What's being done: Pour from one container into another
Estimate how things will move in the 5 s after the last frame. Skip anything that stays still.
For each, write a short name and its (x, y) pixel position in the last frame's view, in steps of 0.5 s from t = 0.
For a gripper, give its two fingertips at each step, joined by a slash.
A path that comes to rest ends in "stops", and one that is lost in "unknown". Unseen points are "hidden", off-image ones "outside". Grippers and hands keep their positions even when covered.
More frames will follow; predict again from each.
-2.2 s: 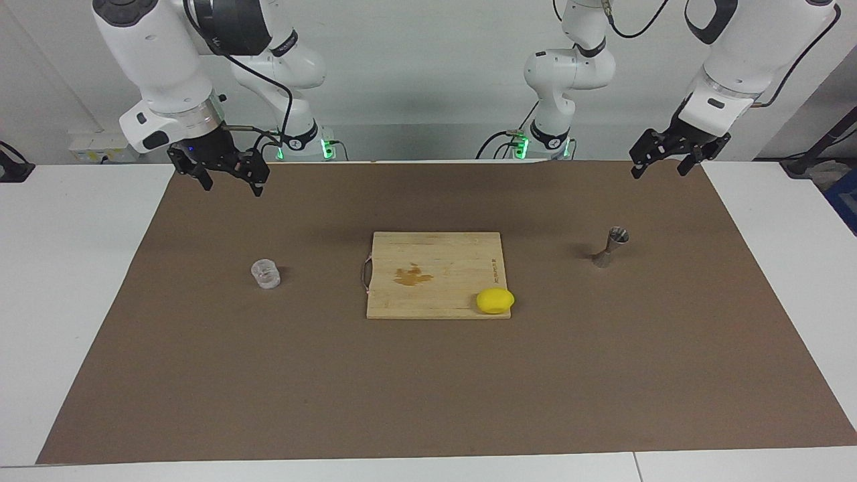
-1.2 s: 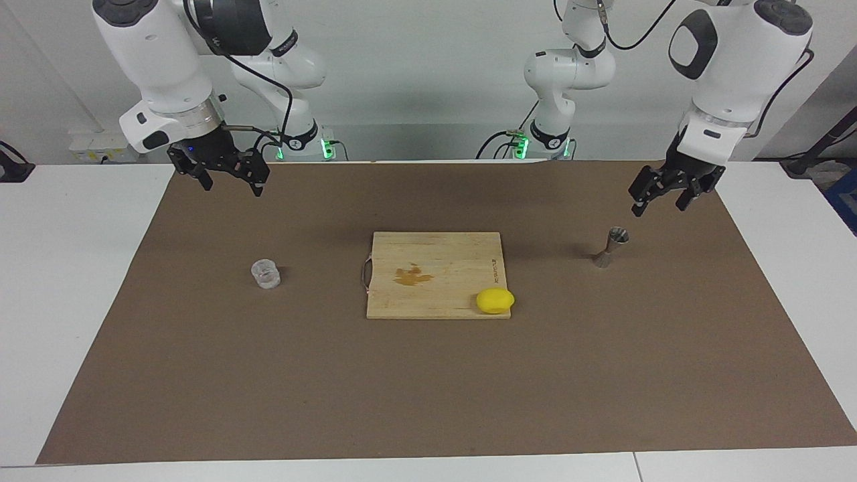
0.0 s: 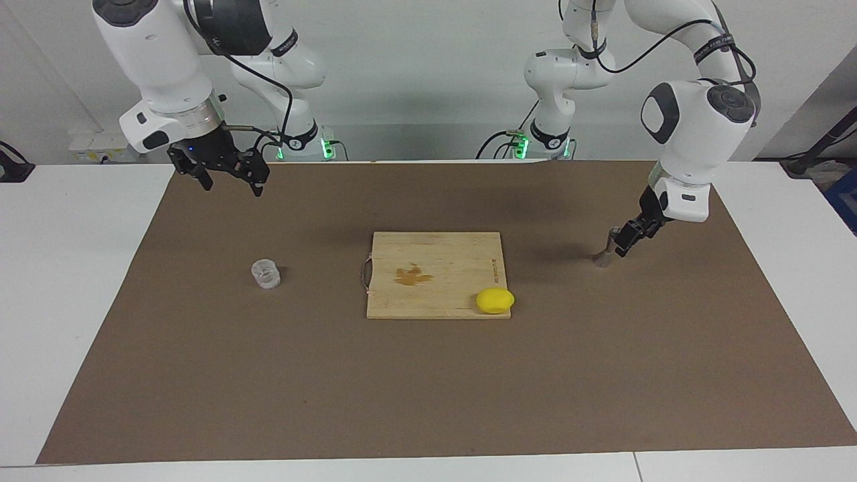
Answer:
robot's left gripper: (623, 254)/(648, 237) (618, 238)/(648, 227) (648, 213)/(674, 225) (664, 203)/(681, 233) (660, 199)/(672, 234) (638, 216)/(652, 248) (623, 220)/(637, 251) (614, 223)/(627, 254) stops

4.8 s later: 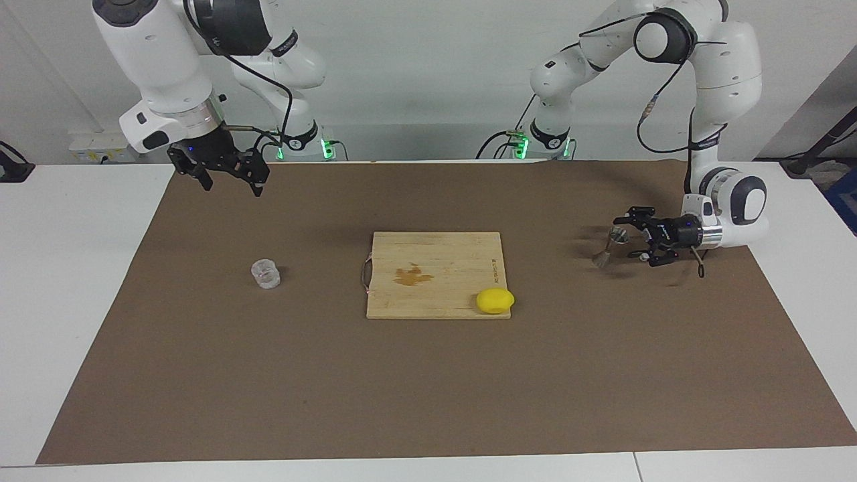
metal jigger: (611, 246) (611, 246) (611, 246) (611, 246) (609, 246) (602, 247) (584, 249) (558, 251) (520, 254) (483, 249) (457, 254)
robot's left gripper: (616, 223)/(630, 254) (612, 225)/(625, 254) (612, 229)/(621, 251) (611, 232)/(619, 249) (611, 231)/(618, 248) (603, 229)/(609, 245) (589, 229)/(594, 246) (563, 229)/(567, 246) (519, 234)/(523, 253) (482, 230)/(488, 249) (456, 240)/(465, 259)

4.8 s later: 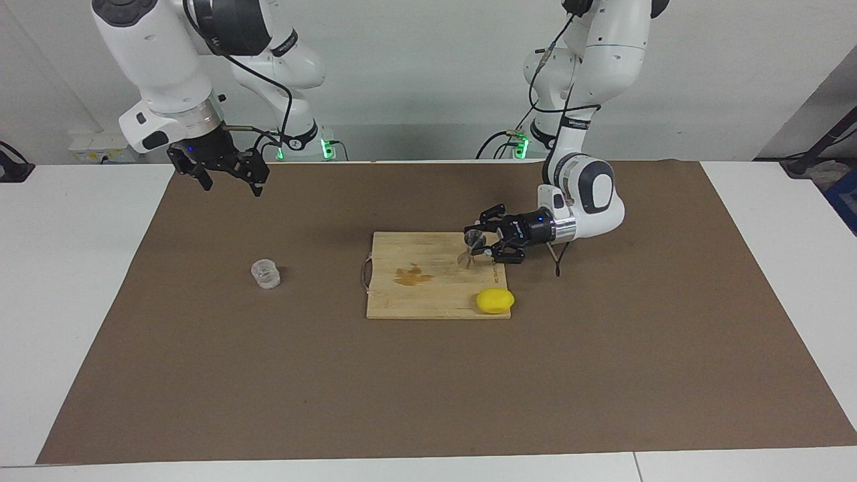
metal jigger: (469, 249) (445, 260) (421, 255) (413, 257) stops
robot's left gripper: (467, 234)/(474, 252) (440, 244)/(451, 261) (406, 238)/(416, 254) (402, 243)/(413, 258) (400, 247)/(411, 262) (401, 246)/(411, 262) (402, 246)/(412, 262) (406, 242)/(424, 270) (409, 243)/(428, 271) (429, 243)/(449, 270) (459, 238)/(477, 264)
robot's right gripper: (211, 187)/(257, 192) (211, 187)/(257, 192) (211, 187)/(256, 193) (207, 190)/(244, 205) (217, 220)/(235, 245) (221, 248)/(222, 280) (236, 255)/(231, 288) (250, 257)/(244, 287) (264, 259)/(258, 286) (270, 266)/(262, 292) (276, 270)/(269, 293)

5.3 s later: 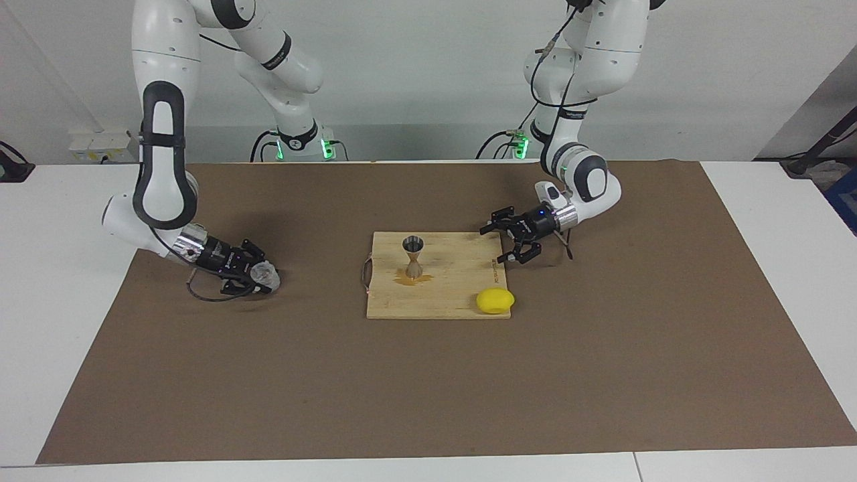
small clear glass: (265, 276) (289, 270) (314, 259) (346, 240) (371, 238) (395, 240) (397, 240) (388, 243) stops
robot's left gripper: (482, 235)/(499, 261) (524, 231)/(538, 255) (591, 225)/(600, 249) (645, 222)/(652, 250) (649, 201)/(663, 234) (629, 157)/(655, 190) (616, 146)/(652, 168) (613, 140)/(655, 150) (617, 156)/(660, 166) (616, 161)/(660, 171) (614, 165)/(658, 171)
robot's right gripper: (277, 274)/(271, 291) (297, 269)/(291, 286) (323, 256)/(320, 274) (347, 241)/(348, 258) (370, 235)/(372, 253) (388, 240)/(392, 258) stops

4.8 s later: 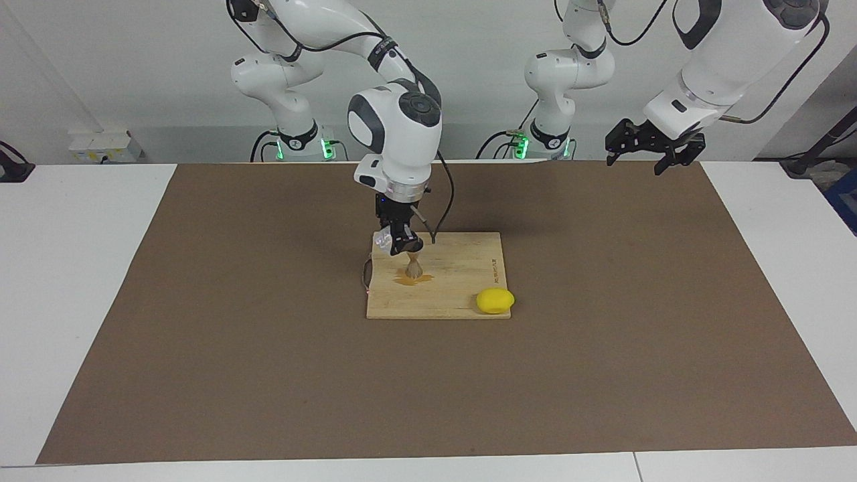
small clear glass: (387, 240) (388, 243) (393, 244) (350, 259) (302, 265) (270, 270) stops
robot's left gripper: (612, 162)/(656, 170) (615, 172)/(662, 176) (620, 175)/(667, 179) (639, 177)/(685, 178) stops
robot's right gripper: (385, 238)/(394, 253) (390, 238)/(397, 254) (389, 243)/(393, 261) (354, 257)/(354, 276) (310, 261)/(309, 280) (273, 267)/(271, 284) (274, 267)/(272, 285) (251, 257)/(246, 288) (224, 241)/(230, 268) (232, 239)/(265, 250) (224, 210)/(267, 217)

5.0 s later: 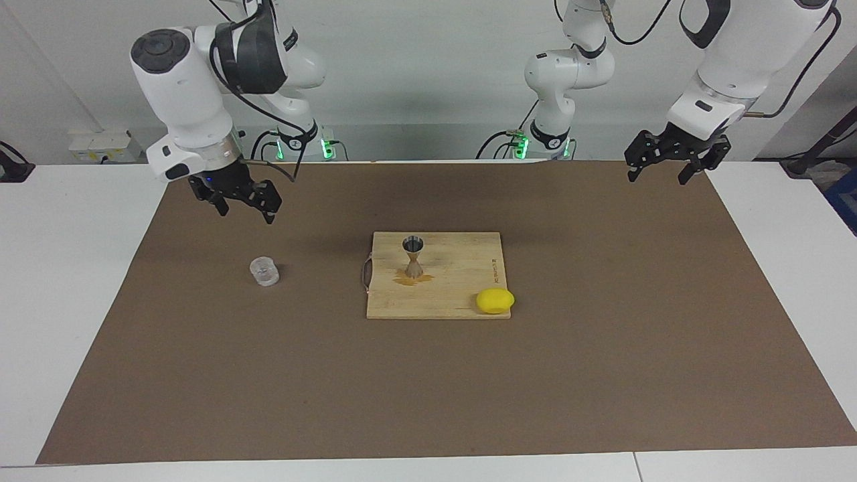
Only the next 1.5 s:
robot's right gripper: (226, 212)/(269, 220) (195, 182)/(243, 188) (189, 180)/(238, 184) (200, 180)/(248, 183)

